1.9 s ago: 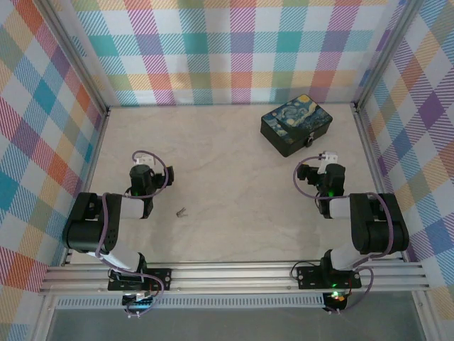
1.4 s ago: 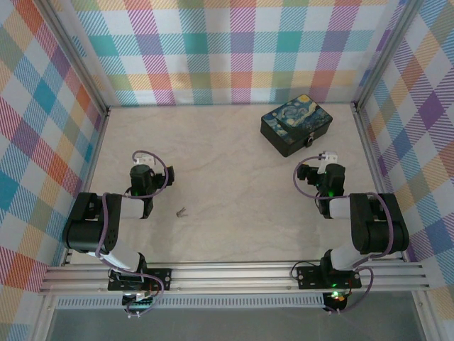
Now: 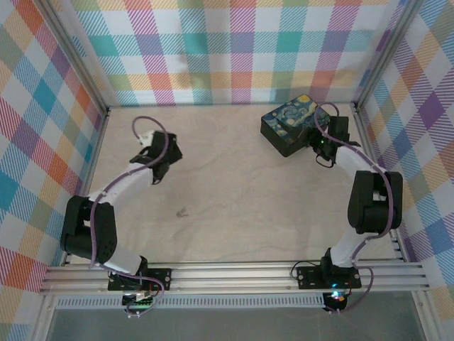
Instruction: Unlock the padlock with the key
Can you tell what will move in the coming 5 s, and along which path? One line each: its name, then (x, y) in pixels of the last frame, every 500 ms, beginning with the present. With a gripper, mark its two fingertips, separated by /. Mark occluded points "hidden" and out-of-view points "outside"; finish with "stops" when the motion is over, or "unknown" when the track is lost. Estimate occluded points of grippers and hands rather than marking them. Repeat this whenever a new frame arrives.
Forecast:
Starry Night tin box: (297, 125) (295, 125) (256, 129) (214, 151) (213, 156) stops
small keys on a ring: (182, 212) (182, 212) (182, 212) (182, 212) (182, 212) hidden hidden hidden (192, 209) (204, 199) (224, 184)
robot's left gripper: (148, 161)/(171, 149) (170, 170)/(195, 164) (164, 169)/(190, 163) (162, 196)/(184, 189) (180, 199)/(190, 198) (178, 205)/(188, 205) (176, 208)/(185, 207) (181, 210)/(184, 210) (187, 204)/(187, 204) (213, 187)/(213, 187) (227, 172)/(227, 172)
robot's right gripper: (304, 137)/(319, 148) (287, 133)/(300, 142) (255, 142)/(265, 147) (221, 166)/(232, 168) (236, 163)/(249, 167) (241, 174)/(255, 178) (241, 175)/(254, 179) (242, 178)/(255, 183) (241, 179)/(254, 183) (232, 192)/(237, 192) (231, 184)/(233, 183)

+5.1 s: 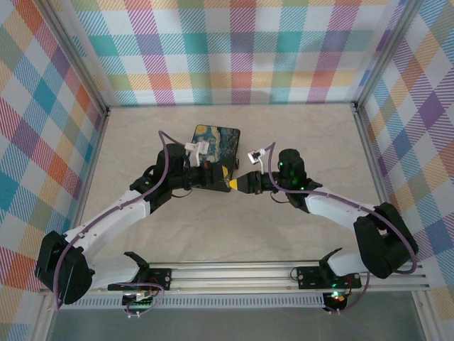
small keys on a ring: (228, 180) (227, 182) (227, 185) (225, 190) (221, 211) (219, 217) (219, 217) (219, 217) (219, 217) (219, 218) hidden
robot's left gripper: (227, 172)/(227, 172) (228, 173)/(228, 173) (228, 176)/(228, 176) (228, 175)/(228, 175) (227, 175)/(227, 175) (211, 201)/(218, 200) (210, 215)/(217, 214) (213, 209)/(220, 207) (214, 212)/(220, 212) (216, 211)/(216, 211) (219, 206)/(219, 206)
robot's right gripper: (231, 183)/(233, 182) (229, 180)/(231, 179) (227, 182)/(229, 181) (226, 183)/(227, 183) (230, 187)/(233, 185) (249, 181)/(254, 183) (252, 186)/(257, 188) (251, 189)/(255, 191) (250, 189)/(255, 191) (250, 190)/(255, 192) (244, 194)/(249, 195)

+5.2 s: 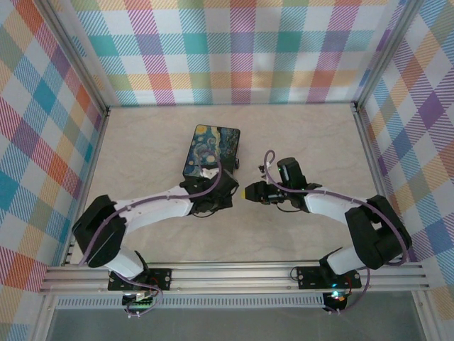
small keys on a ring: hidden (236, 190) (239, 187) (243, 186) (244, 189) (245, 191) (247, 194) (246, 193) (244, 193) (243, 185) (241, 176)
robot's left gripper: (223, 199)/(223, 199) (234, 182)/(234, 182) (241, 179)/(241, 179) (243, 178)/(243, 178) (242, 180)/(242, 180) (237, 176)/(241, 176) (242, 186)/(247, 186) (244, 188)/(248, 189) (246, 187)/(246, 187) (242, 179)/(242, 179) (240, 168)/(240, 168)
robot's right gripper: (242, 195)/(246, 196) (241, 188)/(243, 188) (241, 187)/(243, 186) (241, 186)/(242, 185) (244, 185)/(244, 185) (245, 191)/(245, 191) (245, 196)/(246, 196) (244, 196)/(244, 196) (244, 197)/(248, 195) (249, 178)/(251, 178) (247, 169)/(248, 171)

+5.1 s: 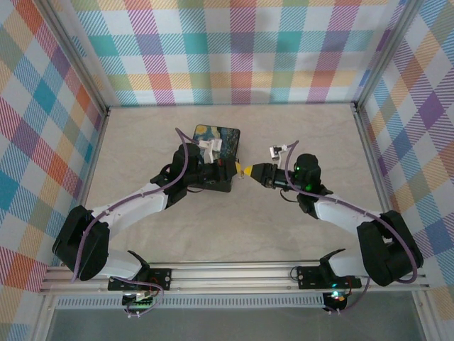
Starry Night tin box: (212, 158) (212, 158) (212, 158) (212, 158) (212, 158) (212, 158) (211, 156) (211, 154) (200, 146) (195, 144) (191, 143)
small keys on a ring: (240, 174) (241, 174) (242, 173) (243, 172) (240, 170) (245, 171) (261, 175) (277, 180) (274, 180) stops
robot's left gripper: (240, 167)/(240, 167) (241, 165)/(241, 165) (241, 164)/(241, 164) (241, 162)/(241, 162) (240, 162)/(240, 162) (228, 166)/(237, 163) (237, 182)/(251, 179) (218, 185)/(232, 181) (202, 180)/(217, 176) (212, 174)/(226, 170) (175, 169)/(189, 163)
robot's right gripper: (245, 170)/(247, 172) (243, 169)/(244, 170) (242, 168)/(243, 169) (242, 167)/(243, 168) (242, 167)/(242, 167) (248, 170)/(248, 170) (271, 178)/(271, 178) (278, 179)/(278, 179) (276, 179)/(276, 179) (274, 179)/(274, 179) (272, 181)/(272, 181)

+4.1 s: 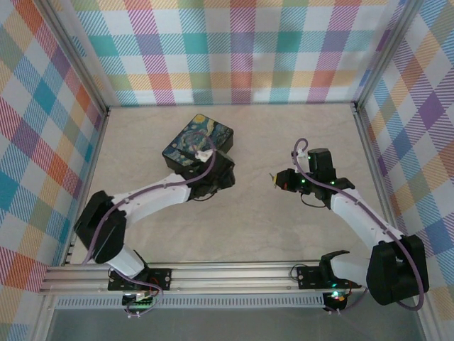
Starry Night tin box: (198, 145) (194, 144) (190, 143) (187, 141) (187, 141) (186, 141) (186, 140) (186, 139) (185, 139) (185, 139) (192, 145)
small keys on a ring: (273, 180) (272, 180) (270, 181) (269, 182) (267, 184) (265, 185) (264, 185) stops
robot's left gripper: (212, 179)/(227, 175) (207, 174)/(222, 169) (178, 168)/(193, 161) (198, 168)/(214, 163) (195, 167)/(209, 162) (195, 168)/(203, 164) (192, 170)/(204, 164) (195, 162)/(205, 156) (196, 161)/(203, 157) (197, 160)/(201, 157) (199, 167)/(203, 165)
robot's right gripper: (275, 179)/(275, 179) (273, 179)/(273, 179) (272, 181)/(272, 181) (270, 181)/(270, 181) (268, 183)/(268, 183) (266, 185)/(266, 185) (263, 187)/(263, 187) stops

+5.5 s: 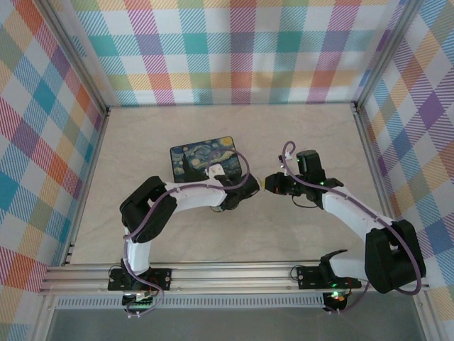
Starry Night tin box: (206, 163) (206, 164) (206, 164) (206, 163) (206, 162) (206, 161) (208, 162) (212, 169) (219, 172) stops
small keys on a ring: (261, 184) (264, 184) (264, 185) (265, 185) (263, 185) (263, 187) (264, 187) (255, 198) (245, 203) (239, 201) (235, 198)
robot's left gripper: (213, 189)/(217, 188) (207, 192)/(220, 188) (200, 195)/(213, 194) (205, 190)/(217, 190) (205, 187)/(215, 186) (207, 185)/(213, 184) (209, 187)/(216, 186) (210, 188)/(216, 187) (220, 188)/(226, 186) stops
robot's right gripper: (263, 184)/(263, 184) (265, 186)/(266, 186) (266, 187)/(267, 187) (266, 186)/(267, 187) (265, 186)/(266, 186) (265, 188)/(266, 188) (265, 189)/(266, 189) (260, 195)/(261, 195) (246, 205)/(247, 205) (240, 201)/(240, 201) (236, 198)/(236, 198)

